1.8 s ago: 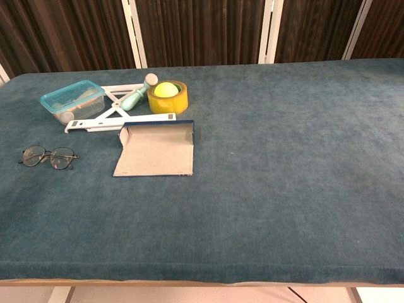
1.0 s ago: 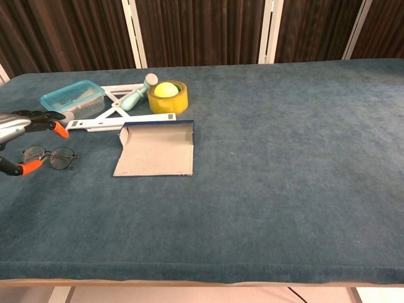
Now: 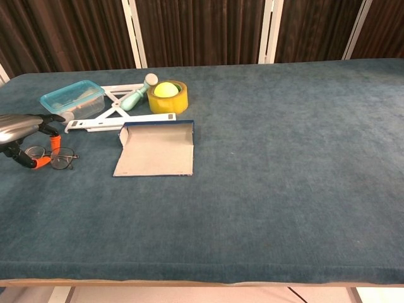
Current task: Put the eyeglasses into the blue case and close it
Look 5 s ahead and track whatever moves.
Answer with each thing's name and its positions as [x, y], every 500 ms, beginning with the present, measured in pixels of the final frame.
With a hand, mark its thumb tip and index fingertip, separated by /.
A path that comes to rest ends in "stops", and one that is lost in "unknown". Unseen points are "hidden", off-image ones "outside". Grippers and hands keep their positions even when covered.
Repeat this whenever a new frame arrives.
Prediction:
wire-rimmed eyeglasses: [49, 157] [47, 154] [59, 141] [94, 134] [151, 136] [162, 139] [156, 140] [153, 140] [151, 136] [152, 132] [153, 133]
robot hand with orange fingertips: [50, 158]/[56, 153] [47, 152]/[49, 149] [57, 138]/[58, 135] [92, 132]/[92, 128] [148, 133]/[149, 131] [158, 136]/[159, 133] [154, 136]/[155, 133] [151, 135]/[152, 133] [150, 132]/[150, 130] [150, 128]/[150, 124] [153, 127]/[155, 116]

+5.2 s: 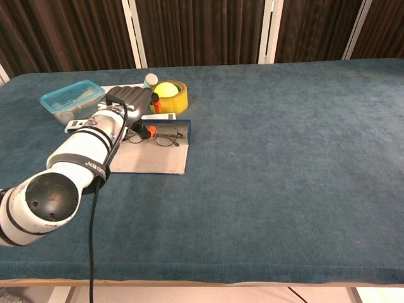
wire-rimmed eyeglasses: [153, 135] [153, 136] [153, 136] [153, 136] [153, 135] [153, 134] [153, 131] [154, 133] [156, 145] [154, 154] [161, 152]
blue folding glasses case: [151, 146] [151, 146] [151, 146] [151, 146] [151, 146] [152, 143] [152, 136] [153, 136] [154, 146] [153, 154] [160, 151]
robot hand with orange fingertips: [155, 128]/[158, 112] [151, 157]/[167, 131] [144, 174]/[160, 148] [142, 176]/[153, 156] [143, 176]/[151, 158] [143, 170]/[150, 155] [143, 156]/[147, 146] [145, 152]/[147, 146] [137, 151]/[139, 147] [137, 150]/[139, 146] [147, 145]/[149, 140]

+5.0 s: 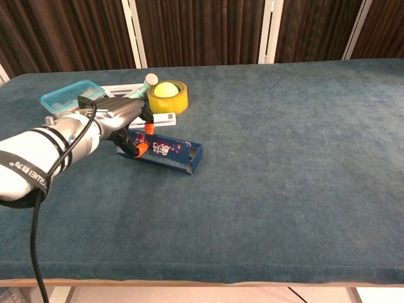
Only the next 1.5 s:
robot hand with orange fingertips: [147, 145]/[149, 140] [150, 136]/[152, 131] [154, 133]/[157, 127] [157, 130]/[164, 107]

